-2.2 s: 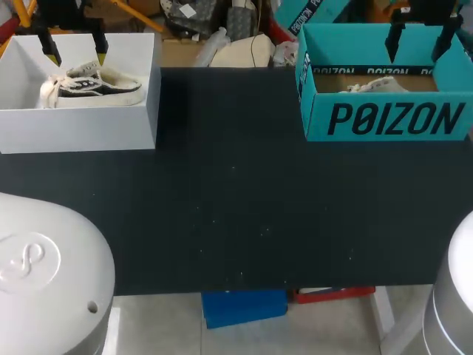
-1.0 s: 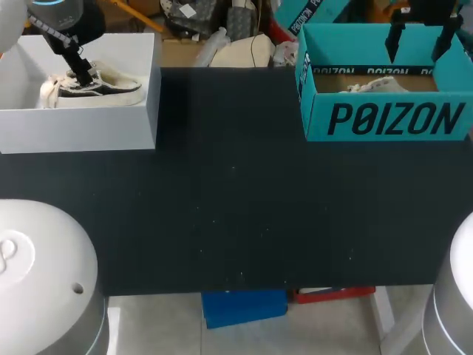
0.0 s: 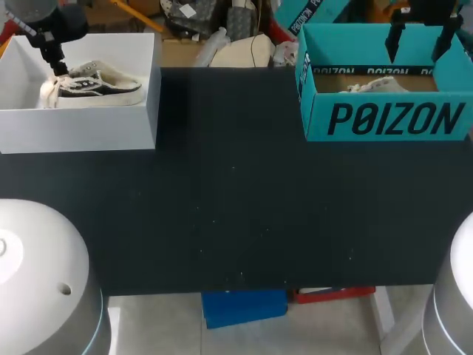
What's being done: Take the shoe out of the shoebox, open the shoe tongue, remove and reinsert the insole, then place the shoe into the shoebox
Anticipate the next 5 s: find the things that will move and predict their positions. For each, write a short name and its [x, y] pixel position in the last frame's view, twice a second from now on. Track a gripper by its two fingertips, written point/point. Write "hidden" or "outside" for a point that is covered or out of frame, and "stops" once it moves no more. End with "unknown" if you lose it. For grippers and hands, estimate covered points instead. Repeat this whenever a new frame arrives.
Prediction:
black and white canvas sneaker: [92, 87] [92, 87] [92, 88] [92, 88] [92, 87] [92, 82] [98, 48] [141, 42] [191, 87] [215, 131] [223, 161]
robot's left gripper: [61, 57]/[66, 75] [74, 58]/[77, 77] [83, 73]/[85, 89] [93, 86]/[94, 98] [98, 92]/[98, 102] [99, 90]/[99, 91] [95, 50]/[95, 52] [145, 35]/[145, 36] [207, 98]/[207, 100] [228, 143]/[228, 145] [228, 171]/[228, 173]

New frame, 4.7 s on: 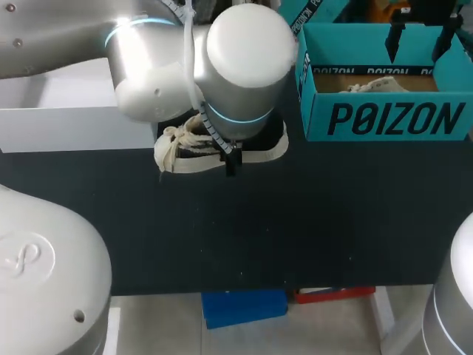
black and white canvas sneaker: [221, 143] [225, 173] [227, 179] [228, 183] stops
robot's left gripper: [228, 153]/[228, 155] [229, 183]/[229, 185] [248, 185]/[247, 198] [243, 152]/[240, 186] [186, 125]/[181, 156] [157, 130]/[147, 162] stops
robot's right gripper: [393, 61]/[430, 60] [393, 61]/[430, 60] [393, 61]/[430, 60] [393, 61]/[430, 60] [393, 61]/[430, 60] [392, 61]/[430, 60] [356, 51]/[391, 47] [305, 73]/[332, 55] [258, 104]/[270, 79] [255, 110]/[257, 83] [255, 110]/[257, 83]

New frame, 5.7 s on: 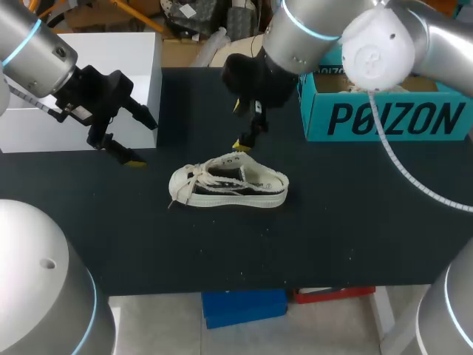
robot's left gripper: [155, 132]/[145, 164] [155, 132]/[145, 164] [155, 132]/[145, 164] [155, 132]/[145, 164] [155, 132]/[145, 164] [155, 132]/[145, 164] [155, 132]/[145, 164] [154, 125]/[146, 158] [156, 136]/[159, 168] [157, 129]/[169, 157] [146, 136]/[174, 154]
robot's right gripper: [236, 148]/[237, 117] [248, 170]/[252, 140] [259, 184]/[262, 153] [265, 191]/[269, 162] [265, 199]/[270, 170] [266, 202]/[270, 174] [265, 204]/[269, 177] stops

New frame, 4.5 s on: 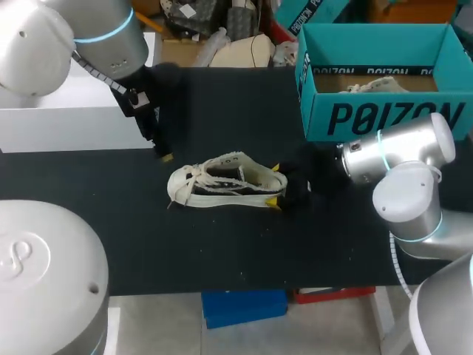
robot's left gripper: [157, 129]/[169, 157] [146, 136]/[174, 154] [155, 144]/[194, 150] [182, 151]/[221, 148] [194, 154]/[233, 154] [198, 161]/[237, 164] [212, 168]/[248, 178] [216, 168]/[246, 181] [217, 172]/[224, 175] [227, 168]/[228, 169] [201, 164]/[202, 164]

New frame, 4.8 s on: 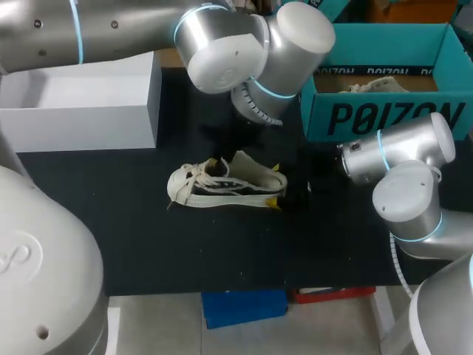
robot's left gripper: [214, 164]/[214, 164] [189, 168]/[191, 168] [153, 168]/[182, 171] [141, 175]/[177, 177] [157, 162]/[183, 167] [196, 158]/[196, 158] [197, 159]/[197, 159] [214, 155]/[214, 155] [231, 164]/[231, 164] [236, 178]/[236, 178] [239, 192]/[239, 192]

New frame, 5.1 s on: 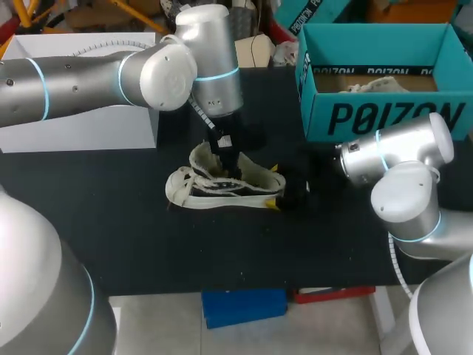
blue-backed insole: [228, 189] [228, 189] [228, 189] [228, 189] hidden hidden hidden hidden [232, 180] [237, 182] [244, 186]
robot's left gripper: [240, 194]/[240, 194] [241, 200]/[241, 200] [242, 198]/[242, 203] [238, 193]/[239, 202] [232, 195]/[233, 205] [228, 192]/[232, 201] [226, 197]/[227, 201] [227, 195]/[228, 197] [231, 188]/[231, 189] [237, 189]/[237, 190] [248, 180]/[250, 193]

